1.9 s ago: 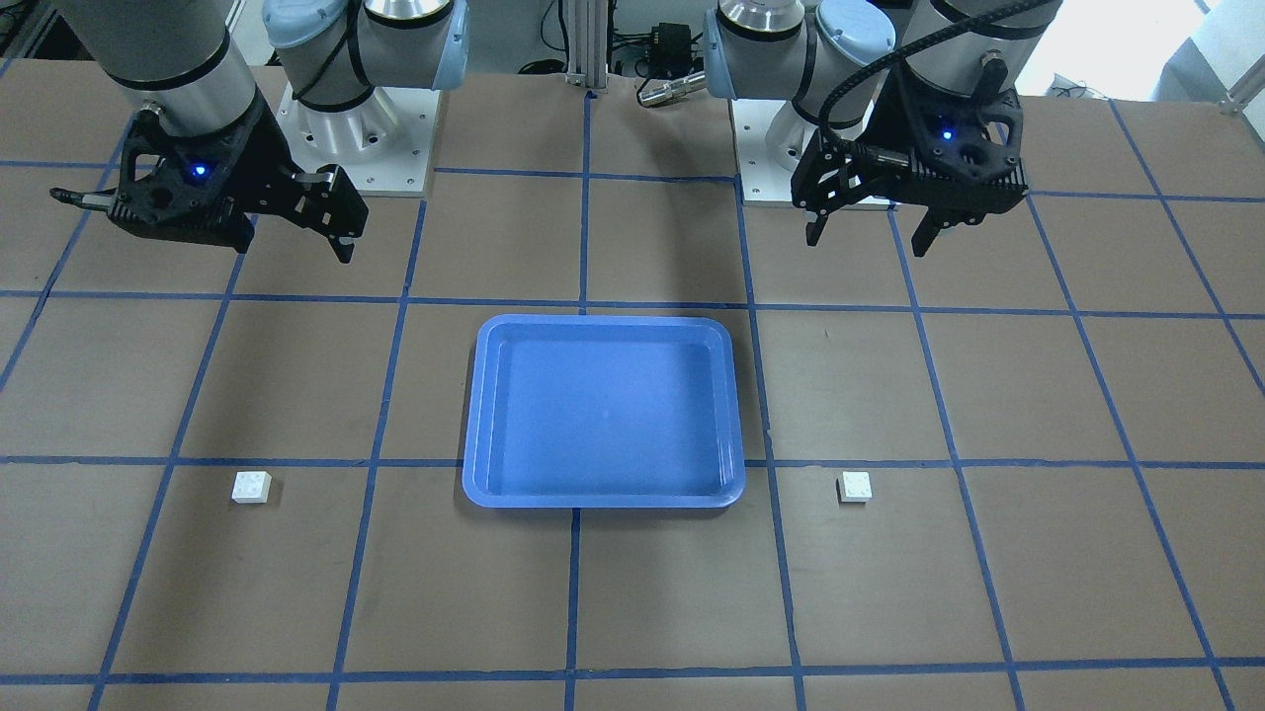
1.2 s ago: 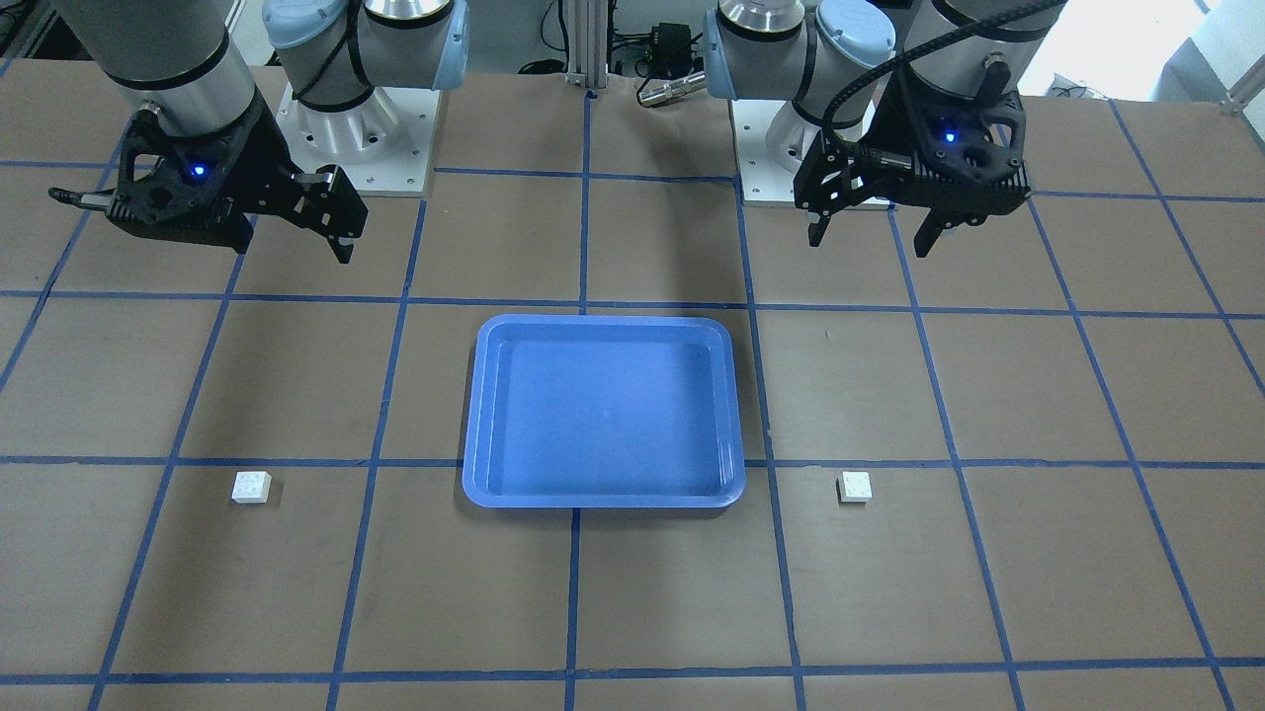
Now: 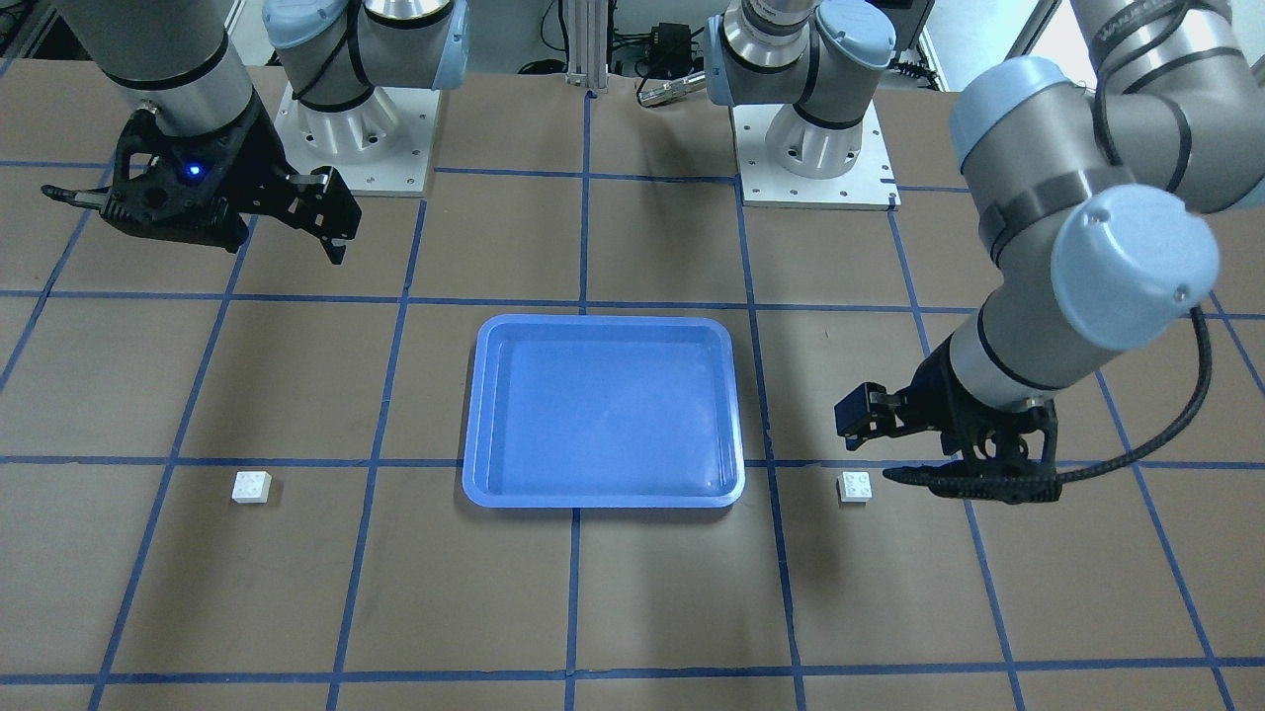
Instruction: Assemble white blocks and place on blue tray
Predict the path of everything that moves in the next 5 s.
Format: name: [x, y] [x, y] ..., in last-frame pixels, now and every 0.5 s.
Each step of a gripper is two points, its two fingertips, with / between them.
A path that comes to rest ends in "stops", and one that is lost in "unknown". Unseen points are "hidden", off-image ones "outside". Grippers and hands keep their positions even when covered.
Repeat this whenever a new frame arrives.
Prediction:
robot's left gripper: [938, 450]/[851, 445] [919, 488]/[839, 480] [914, 482]/[843, 472] [898, 487]/[830, 479] [891, 489]/[827, 482] [889, 489]/[826, 482] [887, 490]/[827, 484] [873, 491]/[836, 488] [871, 495]/[845, 493] [831, 488]/[803, 486] [695, 437]/[667, 436]
robot's right gripper: [337, 257]/[243, 246] [328, 264]/[234, 253] [279, 299]/[183, 316] [218, 333]/[129, 386] [187, 392]/[117, 462] [177, 424]/[126, 500] [188, 450]/[153, 529] [210, 454]/[181, 531] [217, 460]/[197, 536] [232, 460]/[218, 534] [242, 462]/[231, 529]

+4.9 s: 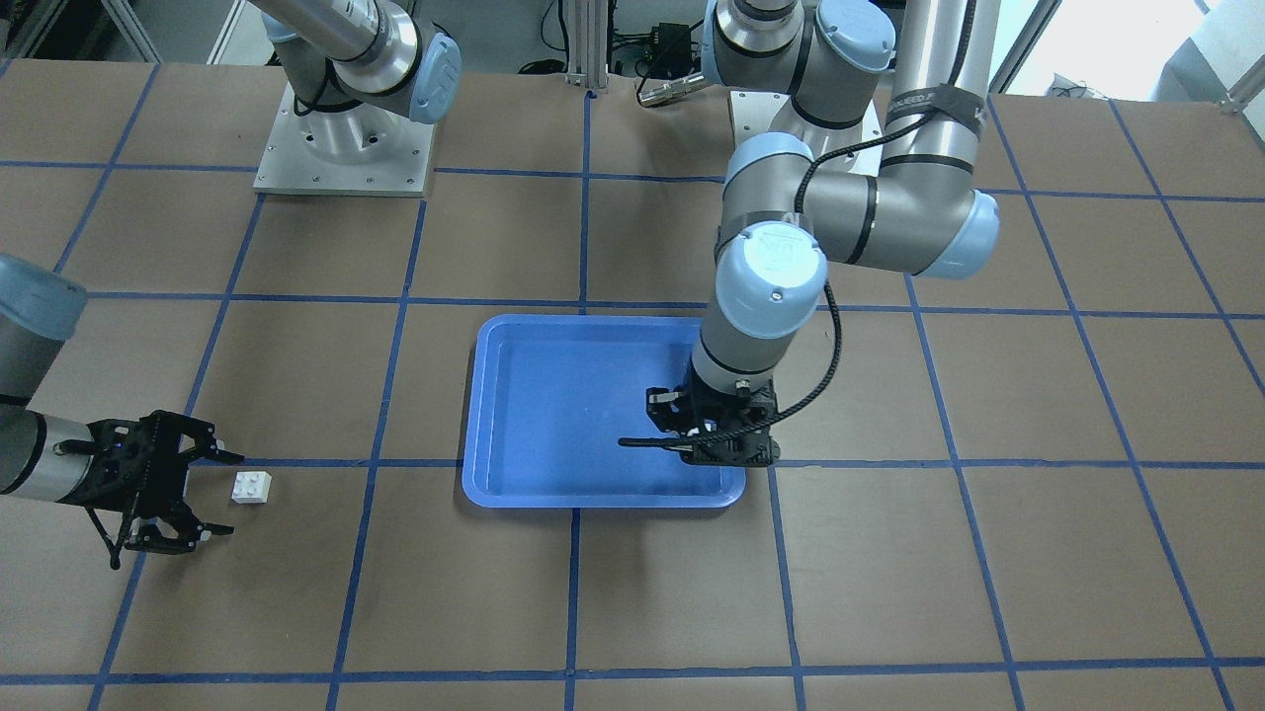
white block: [251, 486] [252, 489] [254, 492] [262, 492] [317, 480] [406, 457] [461, 442] [508, 429] [552, 417] [565, 415] [578, 413]
robot's left gripper: [716, 447]/[688, 446] [630, 397]/[604, 397] [619, 400]/[593, 401] [618, 411]/[592, 411] [622, 411]/[594, 412] [644, 415]/[591, 417] [684, 421]/[630, 423] [670, 422]/[648, 422] [657, 423]/[654, 423] [646, 417]/[644, 417] [639, 413]/[637, 413]
robot's right gripper: [241, 462]/[230, 530] [244, 473]/[237, 519] [245, 483]/[241, 510] [246, 482]/[241, 510] [298, 471]/[294, 500] [390, 446]/[387, 476] [465, 426]/[464, 455] [522, 412]/[520, 438] [548, 401]/[546, 426] [560, 400]/[559, 424] [569, 403]/[569, 427]

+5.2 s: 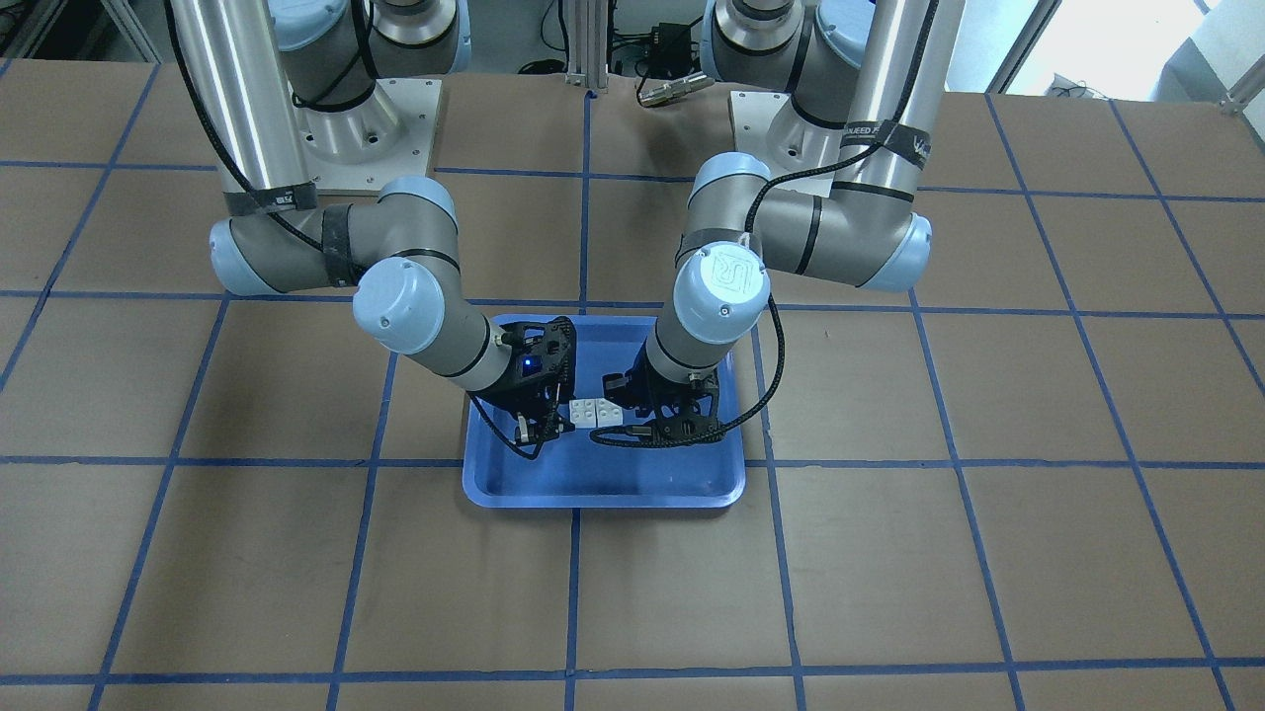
robot's left gripper: [638, 413]/[636, 413] [637, 412]/[635, 412] [636, 412]/[634, 412] [632, 411]/[630, 411] [623, 408]/[621, 408] [625, 414]/[623, 414] [708, 440]/[698, 439] [833, 399]/[811, 396] [899, 324]/[834, 314] [932, 289]/[826, 272] [920, 269]/[819, 251]
robot's right gripper: [571, 402]/[570, 426] [573, 401]/[572, 425] [575, 386]/[571, 435] [557, 378]/[537, 443] [521, 355]/[468, 413] [464, 344]/[385, 381] [396, 318]/[305, 325] [342, 262]/[246, 250] [325, 243]/[231, 225] [327, 237]/[235, 215] [325, 232]/[233, 209]

